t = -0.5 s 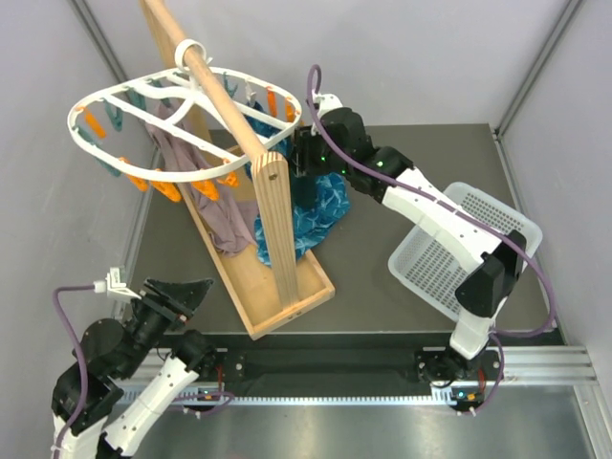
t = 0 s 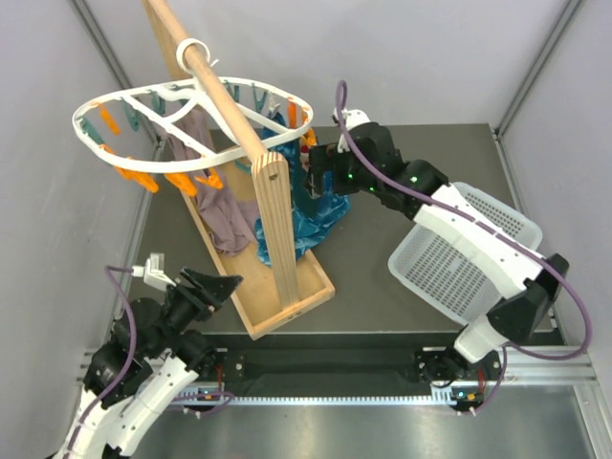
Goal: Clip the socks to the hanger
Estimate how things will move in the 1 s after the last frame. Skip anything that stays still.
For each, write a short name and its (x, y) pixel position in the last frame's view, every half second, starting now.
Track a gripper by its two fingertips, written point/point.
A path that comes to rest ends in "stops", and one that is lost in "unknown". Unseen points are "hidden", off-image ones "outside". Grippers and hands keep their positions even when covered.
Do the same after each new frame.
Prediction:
dark green sock: (303, 190) (251, 212) (260, 210)
robot's left gripper: (228, 286)/(238, 277) (234, 276)/(248, 269) (244, 276)/(261, 268)
robot's right gripper: (307, 183)/(340, 176) (340, 205)/(375, 199) (345, 249)/(373, 246)

